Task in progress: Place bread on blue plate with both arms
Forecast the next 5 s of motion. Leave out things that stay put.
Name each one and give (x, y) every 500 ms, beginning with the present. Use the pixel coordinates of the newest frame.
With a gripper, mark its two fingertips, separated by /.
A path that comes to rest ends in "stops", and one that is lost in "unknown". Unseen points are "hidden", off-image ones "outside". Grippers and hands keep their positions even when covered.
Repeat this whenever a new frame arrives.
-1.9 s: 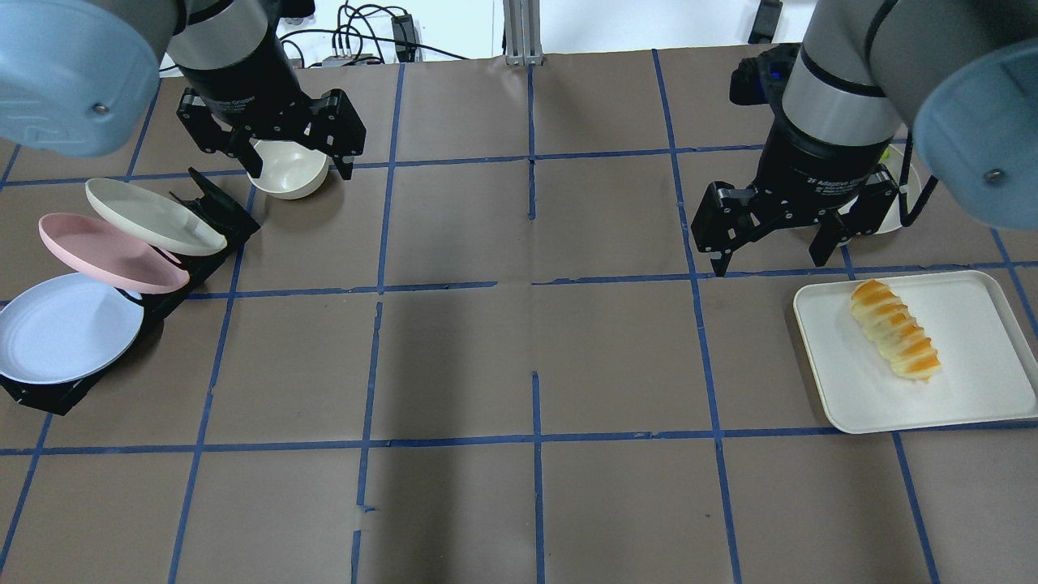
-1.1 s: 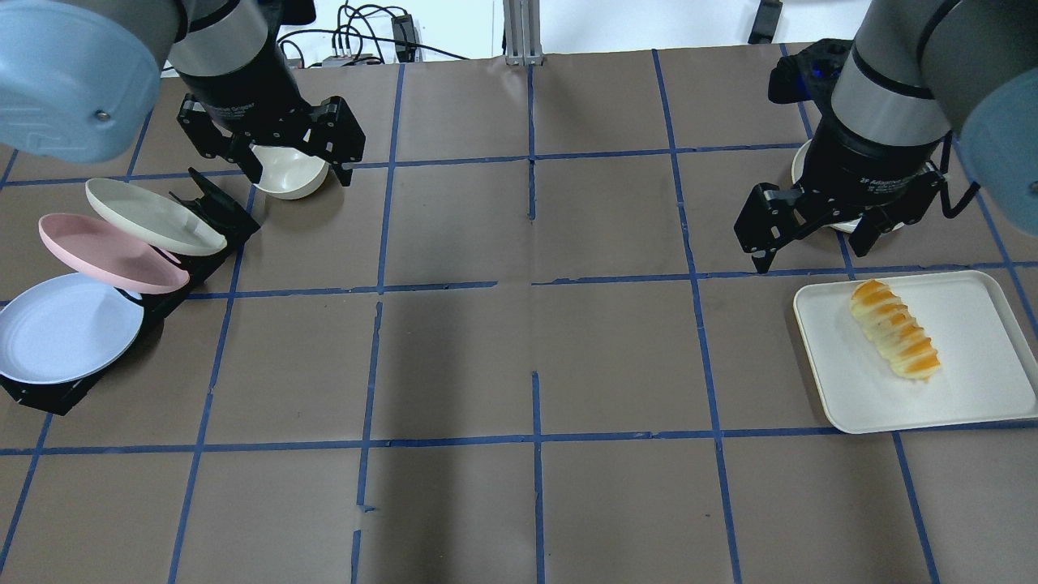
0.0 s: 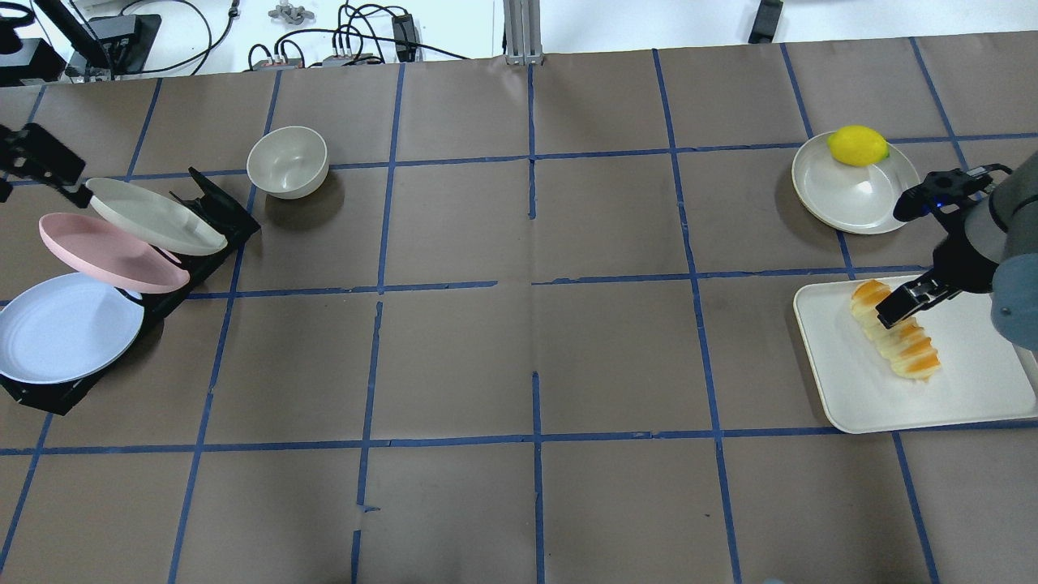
golden bread loaf: (895, 329) (895, 329) (896, 330) (910, 334) (897, 314) (875, 287) (827, 291) (793, 302) stops
blue plate: (67, 328) (67, 328) (67, 328) (67, 328) (67, 328) (66, 331) (51, 330) (34, 328) (93, 304) (153, 279) (234, 258)
robot's left gripper: (9, 197)/(84, 202) outside outside outside (19, 298)/(42, 299) (33, 304)/(39, 304) (10, 300)/(11, 301) outside outside (16, 232)/(19, 233) (181, 217)/(184, 217)
robot's right gripper: (886, 321)/(944, 295) (863, 328)/(909, 301) (876, 332)/(920, 304) (901, 337)/(921, 327) (893, 310)/(900, 308) (872, 281)/(880, 279) (814, 283)/(822, 281) (785, 290)/(793, 288) stops

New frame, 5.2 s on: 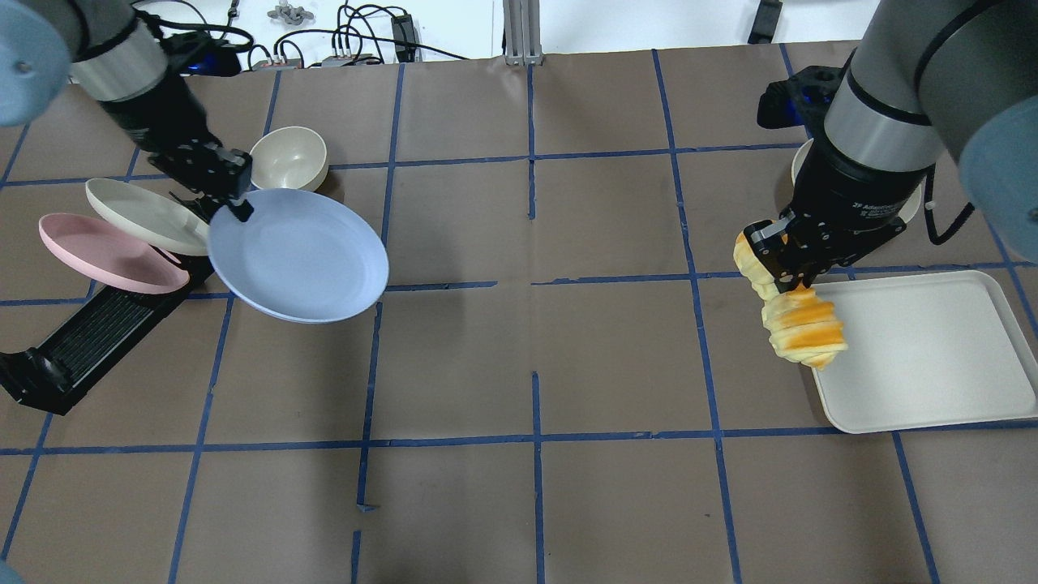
golden bread loaf: (790, 302) (790, 302) (786, 301) (741, 288) (697, 276) (632, 263) (555, 255) stops
blue plate: (298, 256) (441, 256) (513, 252) (521, 259) (529, 265) stops
robot's left gripper: (245, 215)/(248, 216) (391, 222)/(395, 223) (461, 224)/(464, 224) (479, 233)/(482, 233) (477, 218)/(495, 217) (394, 182)/(452, 179) (296, 177)/(370, 180) (256, 188)/(336, 190) (241, 193)/(322, 192) stops
robot's right gripper: (783, 290)/(791, 289) (783, 291)/(791, 289) (784, 291)/(792, 290) (783, 292)/(791, 291) (740, 275)/(748, 274) (627, 241)/(634, 241) (549, 238)/(555, 238) (538, 247)/(558, 249) (528, 224)/(585, 227) (630, 191)/(698, 179) (784, 228)/(868, 212)

